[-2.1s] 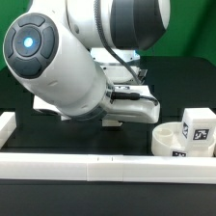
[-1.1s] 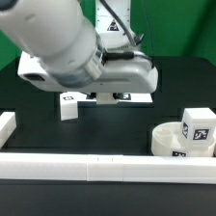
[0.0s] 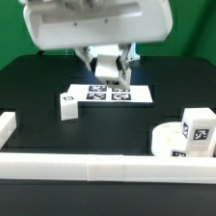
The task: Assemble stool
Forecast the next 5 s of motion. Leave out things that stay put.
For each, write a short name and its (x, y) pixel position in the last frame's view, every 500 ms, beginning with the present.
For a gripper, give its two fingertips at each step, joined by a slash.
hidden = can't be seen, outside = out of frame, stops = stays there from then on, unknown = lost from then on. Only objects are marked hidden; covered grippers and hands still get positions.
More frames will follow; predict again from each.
white stool leg: (113, 72) (113, 76) (125, 79) (141, 84) (156, 87) (155, 87) (166, 91) (165, 97) (164, 103) (164, 106) (164, 108)
gripper: (99, 66)/(119, 65) (97, 63)/(118, 62) (117, 61)/(140, 59) (122, 64)/(145, 63) (144, 67)/(166, 65) (145, 69)/(167, 67) (155, 73)/(177, 71) (154, 79)/(176, 78) (153, 85)/(174, 83) (153, 89)/(175, 88) (155, 92)/(176, 90)

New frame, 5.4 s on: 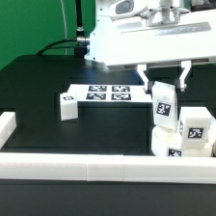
gripper: (154, 92)/(175, 91) (147, 93)/(184, 92) (140, 92)/(182, 91) (132, 79)/(175, 77) (132, 75)/(174, 72) (136, 81)/(177, 78) (134, 82)/(175, 79) (132, 84)/(171, 78) (140, 89)/(170, 79) (141, 91)/(159, 80) (150, 99)/(165, 87)

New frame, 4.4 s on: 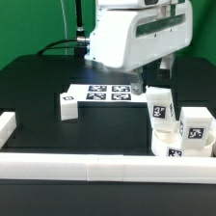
white stool leg: (162, 112) (162, 112) (162, 112) (161, 112) (161, 113) (161, 113) (161, 113) (161, 114) (166, 114) (170, 115) (172, 116)
round white stool seat: (183, 142) (183, 142) (183, 142) (183, 142) (182, 142) (181, 142) (180, 142) (180, 144) (178, 146) (177, 146) (175, 146)
white stool leg: (194, 129) (194, 129) (194, 129) (194, 129) (194, 129) (194, 129) (193, 129) (182, 131) (170, 132) (162, 132) (159, 131)
gripper: (141, 91)/(161, 80) (148, 97)/(164, 85) (152, 105)/(168, 92) (155, 102)/(163, 95) (152, 101)/(165, 96) (150, 100)/(169, 97) (150, 99)/(171, 98) (152, 99)/(173, 100) (159, 98)/(176, 102) (167, 98)/(177, 104) (172, 98)/(177, 105)

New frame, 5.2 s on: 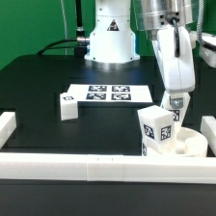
gripper: (174, 98)/(177, 105) (176, 96)/(178, 107) (177, 81)/(184, 92) (174, 83)/(191, 94) (168, 83)/(203, 89) (164, 85)/(208, 86) (166, 87)/(207, 83) (173, 92)/(203, 84) (174, 97)/(189, 85) (172, 104)/(185, 91) (167, 109)/(180, 96)

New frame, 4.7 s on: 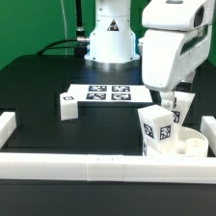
white stool leg: (176, 115) (176, 115) (176, 116) (176, 117) (175, 117) (175, 117) (175, 117) (183, 117) (188, 116) (190, 115) (190, 115)
round white stool seat: (175, 146) (175, 146) (175, 146) (175, 146) (176, 146) (178, 146) (179, 146) (183, 145) (184, 144) stops
white stool leg: (158, 130) (158, 130) (157, 130) (157, 130) (157, 129) (158, 128) (159, 128) (160, 125) (159, 120) stops
gripper: (170, 107)/(183, 94) (168, 106)/(177, 98) (167, 105)/(177, 99) (162, 104)/(180, 100) (162, 103)/(183, 102) (163, 101)/(185, 103) (168, 100)/(189, 104) (179, 100)/(196, 106) (190, 99)/(201, 106) (189, 96)/(206, 109) (189, 86)/(209, 98)

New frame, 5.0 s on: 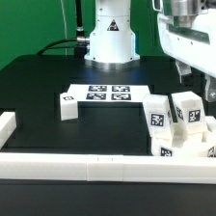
white stool leg: (190, 115) (190, 115) (190, 115) (190, 115) (190, 115) (190, 115) (190, 115) (190, 115) (190, 115) (188, 116) (186, 116)
round white stool seat: (184, 143) (184, 143) (184, 143) (184, 143) (184, 143) (184, 143) (184, 143) (184, 143) (184, 143) (180, 144) (174, 143)
white stool leg: (158, 119) (158, 119) (158, 119) (158, 119) (158, 119) (158, 119) (158, 119) (158, 119) (158, 119) (155, 118) (152, 115)
gripper: (189, 86)/(209, 98) (185, 85)/(214, 94) (179, 87)/outside (176, 90)/outside (177, 94)/(211, 86) (177, 95)/(204, 85) (186, 99)/(192, 86) (187, 101)/(184, 88) (196, 108)/(190, 94) (193, 108)/(189, 97) (190, 106)/(191, 99)

